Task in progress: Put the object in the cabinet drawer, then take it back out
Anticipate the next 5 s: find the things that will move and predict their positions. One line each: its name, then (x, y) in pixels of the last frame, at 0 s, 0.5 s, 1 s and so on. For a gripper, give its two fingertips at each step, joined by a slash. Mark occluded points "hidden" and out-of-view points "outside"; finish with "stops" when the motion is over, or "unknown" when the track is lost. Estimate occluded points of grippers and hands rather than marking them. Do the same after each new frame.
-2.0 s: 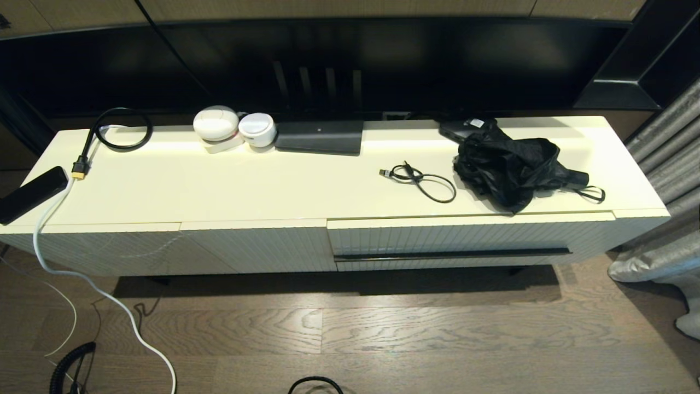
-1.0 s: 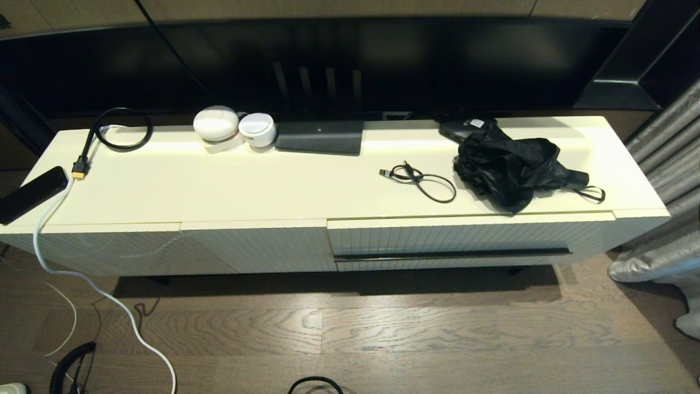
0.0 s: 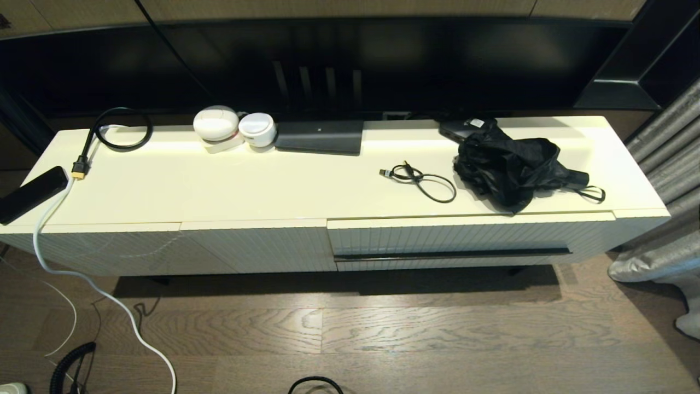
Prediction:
robot's right gripper: outside (697, 266)/(698, 264) (572, 266)/(572, 265) (512, 283)/(512, 281) (503, 303)/(500, 295) (509, 325)/(496, 287) (496, 325)/(489, 278) (485, 325)/(480, 277) (475, 314)/(472, 267) (468, 304)/(468, 259) (467, 299)/(466, 255)

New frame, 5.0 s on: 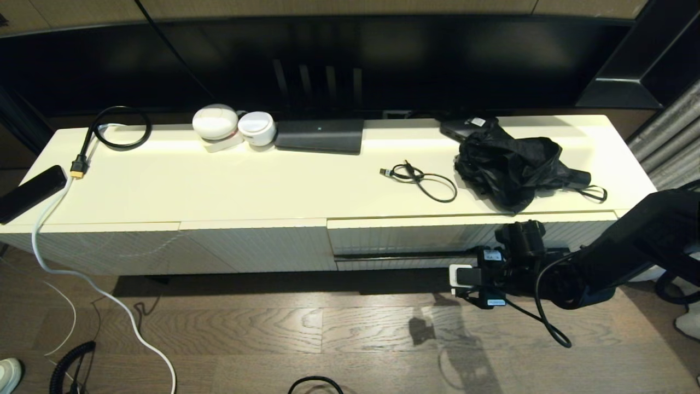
cream cabinet drawer with black handle: (462, 234) (462, 234) (462, 234) (462, 236) (464, 242) (468, 252) stops
robot's right gripper: (467, 299)/(466, 255) (465, 298)/(464, 255) (466, 294)/(464, 251) (470, 306)/(467, 262) (473, 323)/(469, 278) (483, 348)/(476, 299) (489, 359)/(482, 309) (498, 349)/(492, 296) (560, 372)/(546, 299) (576, 341)/(565, 265) (526, 282)/(520, 236)

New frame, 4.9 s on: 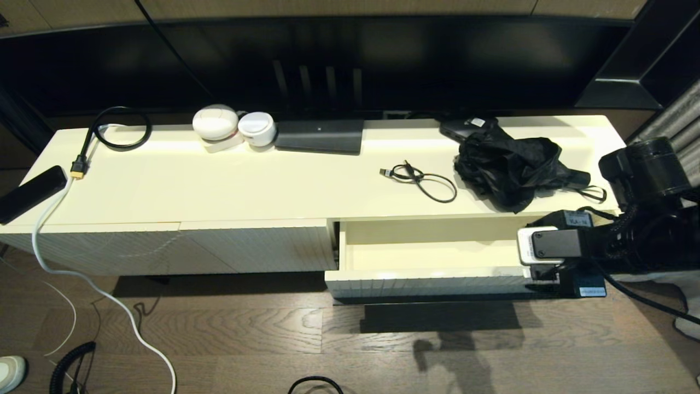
cream cabinet drawer with black handle: (470, 256) (470, 256) (470, 256) (470, 256) (470, 256) (470, 257) (472, 263) (476, 274) (478, 280) stops
robot's right gripper: (530, 288)/(523, 235) (513, 257)/(513, 255) (489, 240)/(489, 238) (483, 247)/(482, 246) (486, 254)/(486, 253) (492, 271)/(491, 270) (499, 293)/(498, 292) (506, 314)/(506, 313) (512, 323)/(512, 322) (519, 288)/(519, 286) (560, 227)/(560, 223)

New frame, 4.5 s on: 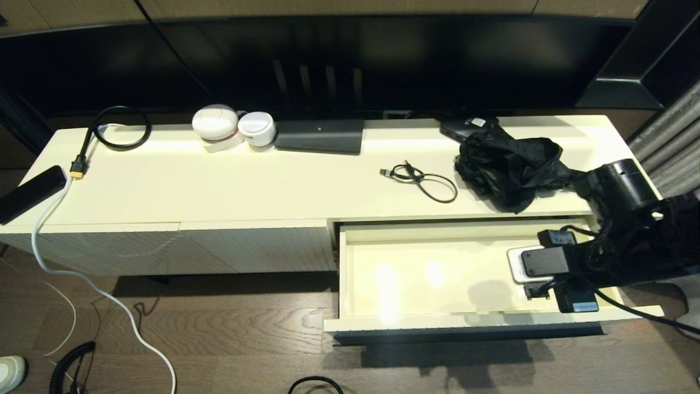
robot's right gripper: (521, 283)/(520, 282) (563, 226)/(563, 219) (569, 220)/(575, 176) (539, 215)/(546, 164) (515, 198)/(525, 147) (509, 193)/(519, 144) (503, 184)/(515, 137) (504, 187)/(515, 141) (505, 188)/(517, 142) (509, 173)/(515, 151) (517, 168)/(520, 154)

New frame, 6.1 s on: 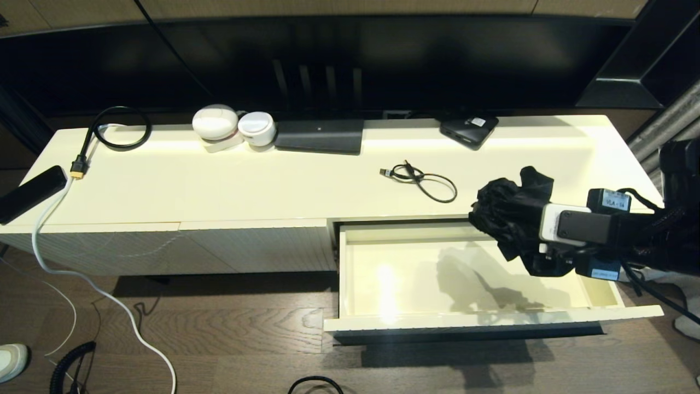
black folding umbrella: (535, 223) (509, 233) (483, 243) (471, 253) (470, 262) stops
robot's right gripper: (544, 237)/(548, 221) (510, 255)/(513, 240) (479, 249)/(481, 236) (474, 265)/(475, 253) (472, 271)/(475, 247) (480, 271)/(486, 229) (495, 245)/(522, 198) (488, 211)/(534, 178) (450, 201)/(498, 184) (427, 202)/(473, 192) (421, 197)/(467, 189)

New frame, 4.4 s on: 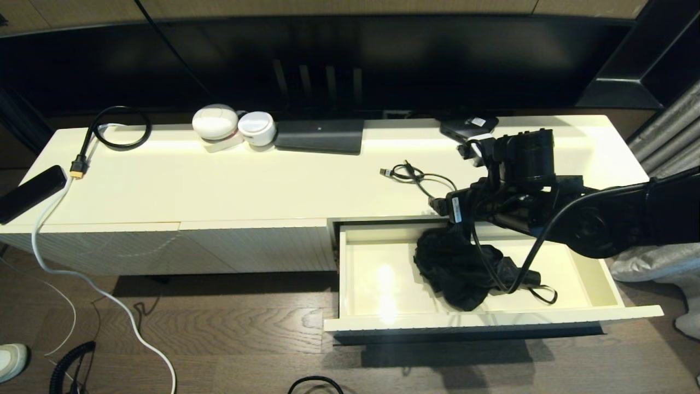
short black USB cable: (421, 182) (421, 182) (421, 182) (419, 181) (417, 181) (415, 181) (409, 184) (420, 188) (441, 214) (461, 239) (464, 249)
robot's right gripper: (430, 201)/(477, 190) (422, 200)/(468, 191) (418, 197)/(463, 190) (416, 196)/(461, 189) (416, 196)/(458, 189) (428, 198)/(443, 195) (434, 193)/(435, 193) (451, 190)/(452, 190) (507, 236)/(508, 235) (526, 258)/(527, 257) (501, 250)/(502, 249)

